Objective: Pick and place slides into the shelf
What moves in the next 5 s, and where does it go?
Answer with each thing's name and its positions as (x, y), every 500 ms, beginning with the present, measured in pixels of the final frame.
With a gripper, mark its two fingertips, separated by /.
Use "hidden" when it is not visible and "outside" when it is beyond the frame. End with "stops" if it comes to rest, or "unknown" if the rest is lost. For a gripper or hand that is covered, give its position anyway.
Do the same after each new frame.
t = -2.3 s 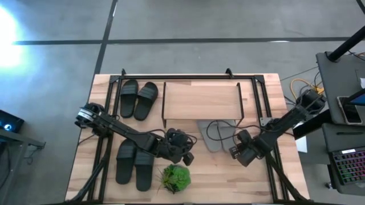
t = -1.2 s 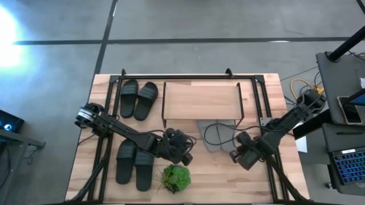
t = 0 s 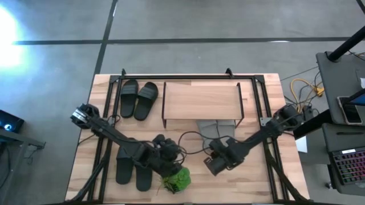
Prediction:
black slide sandal: (144, 167) (144, 167) (144, 167) (144, 167) (144, 167) (144, 167) (144, 165) (143, 162) (144, 161) (148, 159) (157, 156)
robot's left gripper: (182, 152)/(182, 152) (179, 153)/(179, 153) (169, 147)/(169, 147) (148, 156)/(149, 160) (146, 165)/(147, 175) (142, 163)/(143, 170) (142, 165)/(143, 171) (142, 161)/(144, 168) (143, 157)/(145, 163) (147, 156)/(147, 156) (145, 153)/(145, 153)
robot's right gripper: (214, 153)/(215, 152) (210, 146)/(211, 146) (198, 144)/(199, 143) (202, 134)/(204, 132) (217, 136)/(224, 129) (218, 135)/(225, 128) stops

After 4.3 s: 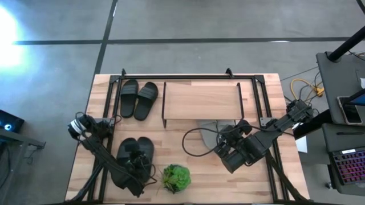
black slide sandal: (144, 161) (154, 157) (164, 154) (174, 150) (181, 143) (189, 137) (192, 133) (192, 131) stops
robot's left gripper: (145, 155)/(146, 158) (147, 155)/(147, 155) (149, 147)/(149, 147) (177, 137)/(177, 137) (193, 134)/(193, 134) (193, 126)/(193, 126) (191, 123)/(191, 123) (192, 124)/(192, 124) (194, 121)/(195, 124) (197, 125)/(199, 129) (180, 140)/(180, 145)
robot's right gripper: (219, 136)/(226, 130) (219, 137)/(226, 130) (219, 137)/(226, 130) (224, 129)/(232, 124) (228, 125)/(235, 120) stops

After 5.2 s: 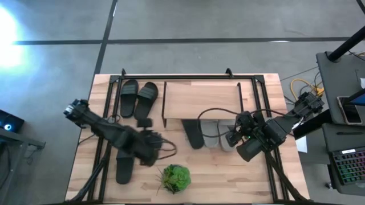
black slide sandal: (126, 161) (126, 161) (126, 161) (126, 161) (126, 160) (125, 159) (126, 157) (137, 153) (154, 146) (171, 140) (176, 135)
robot's left gripper: (156, 138)/(156, 143) (133, 160)/(134, 165) (125, 160)/(126, 165) (126, 162)/(127, 166) (123, 157)/(126, 163) (122, 152)/(125, 157) (124, 149)/(124, 150) (131, 145)/(131, 145) (155, 133)/(155, 133) (172, 134)/(172, 134) (174, 128)/(174, 128)

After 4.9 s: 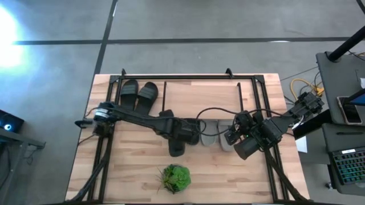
black slide sandal: (177, 136) (175, 133) (174, 131) (175, 130) stops
robot's left gripper: (176, 128)/(176, 128) (175, 123)/(175, 123) (173, 122)/(173, 122) (176, 120)/(176, 120) (177, 122)/(179, 127) (178, 131)/(180, 136) (175, 139)/(177, 145) (151, 118)/(154, 123) (137, 109)/(139, 112) (131, 106)/(134, 110) (124, 102)/(126, 107)
robot's right gripper: (229, 126)/(237, 121) (229, 126)/(237, 120) (229, 125)/(236, 120) (229, 125)/(236, 120) (229, 125)/(236, 120) (230, 128)/(237, 122) (229, 141)/(236, 136) (200, 149)/(206, 148) (179, 150)/(186, 149) (180, 152)/(180, 152) (178, 150)/(178, 150)

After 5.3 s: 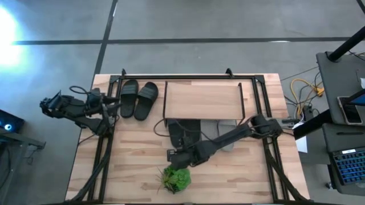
robot's right gripper: (178, 154)/(178, 154) (177, 150)/(177, 150) (177, 144)/(177, 144) (172, 147)/(172, 147) (185, 150)/(185, 150) (192, 146)/(192, 146) (192, 139)/(192, 139) (194, 151)/(194, 151) (211, 151)/(211, 151) stops

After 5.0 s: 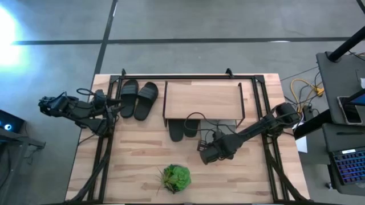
gray slide sandal: (226, 132) (226, 131) (226, 130) (226, 130) (226, 130) (226, 127) (226, 123) (226, 122) stops
robot's right gripper: (210, 150)/(210, 150) (210, 142)/(210, 142) (208, 142)/(208, 142) (219, 157)/(219, 157) (227, 157)/(227, 157) (228, 148)/(228, 148) (226, 140)/(226, 140) (228, 147)/(228, 147) (229, 145)/(229, 145) (228, 136)/(228, 136) (226, 139)/(226, 139)

